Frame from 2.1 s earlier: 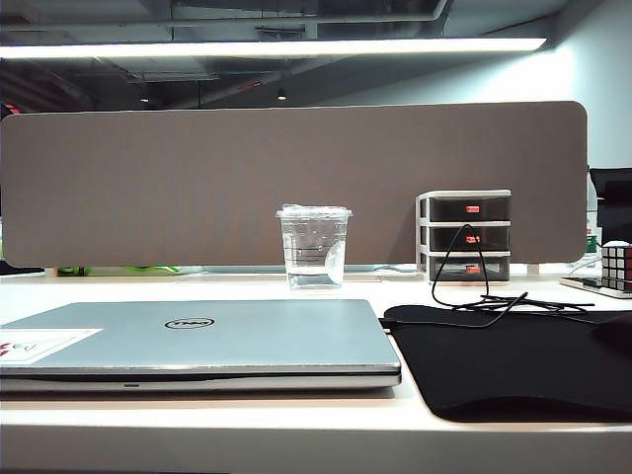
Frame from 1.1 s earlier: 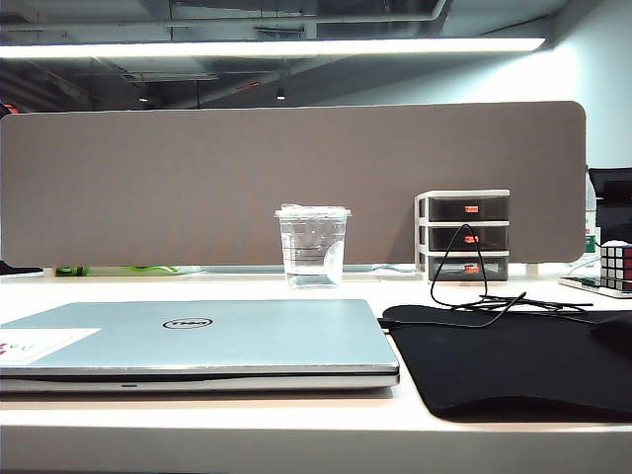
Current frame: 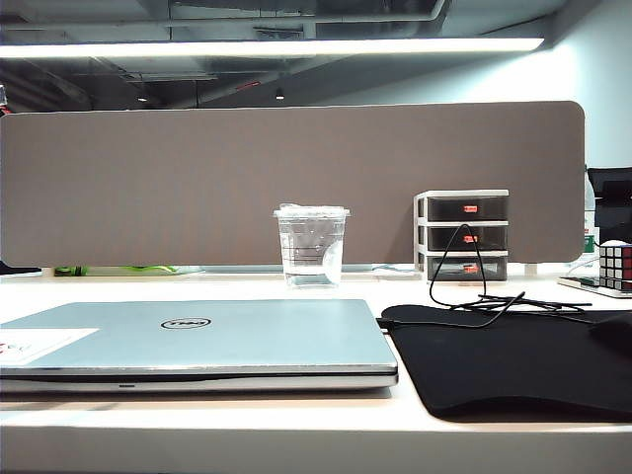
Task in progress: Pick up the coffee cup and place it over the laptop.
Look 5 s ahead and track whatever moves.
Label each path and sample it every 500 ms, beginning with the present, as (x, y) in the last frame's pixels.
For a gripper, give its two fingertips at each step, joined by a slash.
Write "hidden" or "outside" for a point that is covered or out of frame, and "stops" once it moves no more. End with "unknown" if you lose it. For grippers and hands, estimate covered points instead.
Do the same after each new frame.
robot's left gripper: outside outside outside (104, 52)/(122, 33) (148, 122)/(170, 114) (125, 133)/(149, 132) (158, 163)/(185, 160) (191, 200)/(203, 196) (190, 210)/(207, 208) (231, 208)/(241, 209) (251, 250)/(255, 247)

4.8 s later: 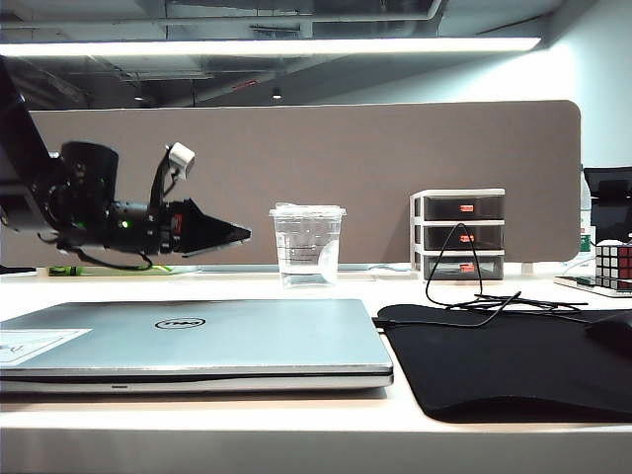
clear plastic cup with lid: (310, 245) (310, 245) (310, 245) (310, 245) (311, 245) (314, 244) (313, 244) (304, 222) (288, 185) (269, 175) (231, 191)
robot's left gripper: (244, 238)/(249, 235) (262, 256)/(265, 256) (286, 255)/(289, 256) (304, 261)/(312, 265) (327, 263)/(336, 269) (334, 240)/(346, 251) (331, 227)/(343, 235) (324, 204)/(333, 206) (309, 164)/(310, 156) (294, 156)/(297, 141) (260, 169)/(267, 156)

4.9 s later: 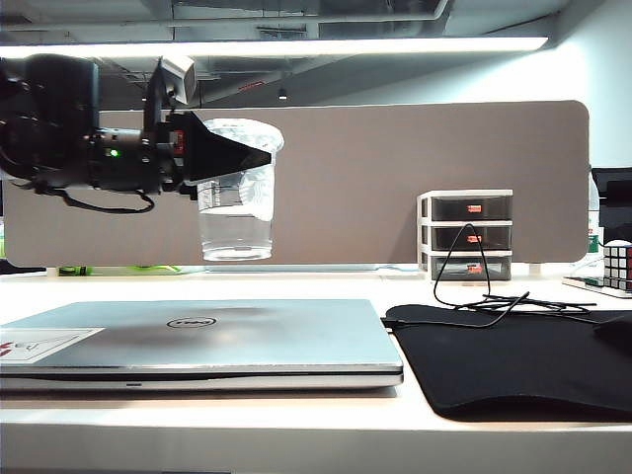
clear plastic cup with lid: (236, 188) (205, 211) (190, 222) (192, 241) (195, 247) (189, 248) (179, 248) (182, 246) (195, 247) (199, 248) (201, 248)
robot's left gripper: (264, 171)/(270, 157) (232, 194)/(244, 188) (219, 191)/(233, 189) (219, 212)/(235, 212) (224, 218)/(241, 222) (219, 220)/(234, 218) (207, 219)/(219, 215) (208, 219)/(222, 217) (227, 216)/(245, 215) (215, 235)/(231, 233) (167, 268)/(186, 275)

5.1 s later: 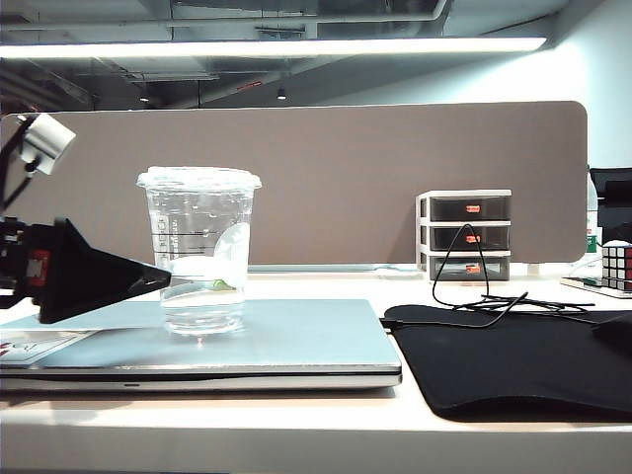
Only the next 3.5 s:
robot's left gripper: (146, 274)/(170, 280) (66, 181)/(106, 183) (52, 115)/(56, 113) (20, 92)/(23, 90) outside outside outside outside

